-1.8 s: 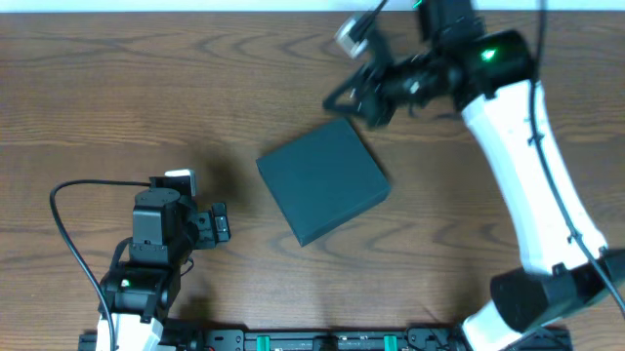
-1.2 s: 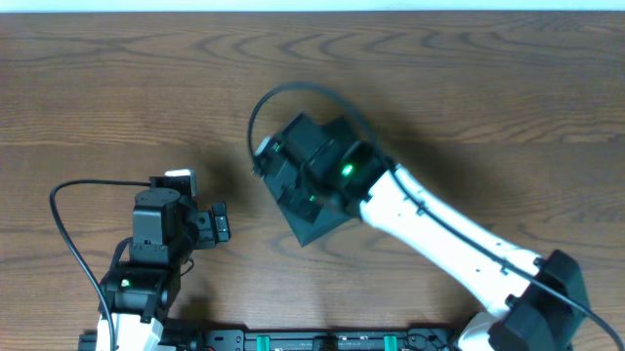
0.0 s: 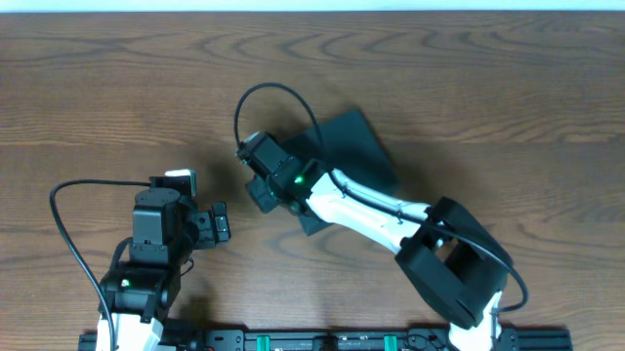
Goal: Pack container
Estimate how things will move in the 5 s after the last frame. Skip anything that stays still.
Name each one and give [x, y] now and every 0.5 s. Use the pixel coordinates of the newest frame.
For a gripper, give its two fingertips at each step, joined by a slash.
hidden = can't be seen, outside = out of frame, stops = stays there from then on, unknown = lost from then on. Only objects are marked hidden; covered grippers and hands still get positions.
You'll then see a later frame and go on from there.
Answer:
dark green box: [332, 171] [359, 153] [364, 152] [368, 150] [369, 150] [359, 150] [355, 150] [353, 149] [349, 148] stops
robot's right gripper: [262, 183]/[262, 183] [292, 137]/[292, 137] [305, 123]/[305, 123] [393, 100]/[393, 100] [434, 148]/[434, 148] [418, 167]/[418, 167] [413, 156]/[413, 156] [411, 139]/[411, 139] [399, 128]/[399, 128] [403, 138]/[403, 138] [364, 191]/[364, 191]

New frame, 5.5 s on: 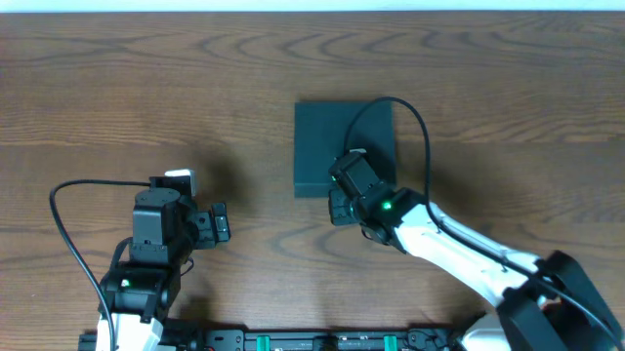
dark green box: [345, 148] [346, 138] [341, 130] stops
robot's left gripper: [176, 206]/[224, 205] [176, 206]/[224, 205] [176, 206]/[224, 205] [176, 206]/[224, 205] [176, 206]/[224, 205] [176, 206]/[224, 205] [176, 206]/[224, 205] [176, 206]/[224, 205] [176, 206]/[224, 205] [176, 206]/[224, 205] [139, 159]/[197, 157]
robot's right gripper: [341, 199]/[341, 199] [348, 183]/[348, 183] [337, 172]/[337, 172] [329, 168]/[329, 168] [387, 128]/[387, 128] [421, 141]/[475, 120] [445, 172]/[501, 163] [441, 182]/[495, 176] [428, 196]/[480, 190] stops

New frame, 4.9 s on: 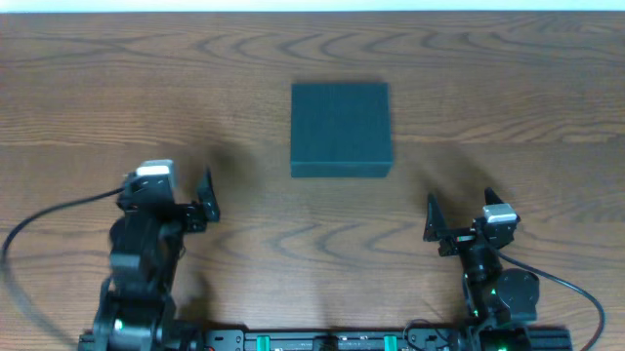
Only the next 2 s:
robot's left gripper: [155, 175]/[208, 173] [132, 176]/[193, 177] [156, 190]/[209, 196] stops

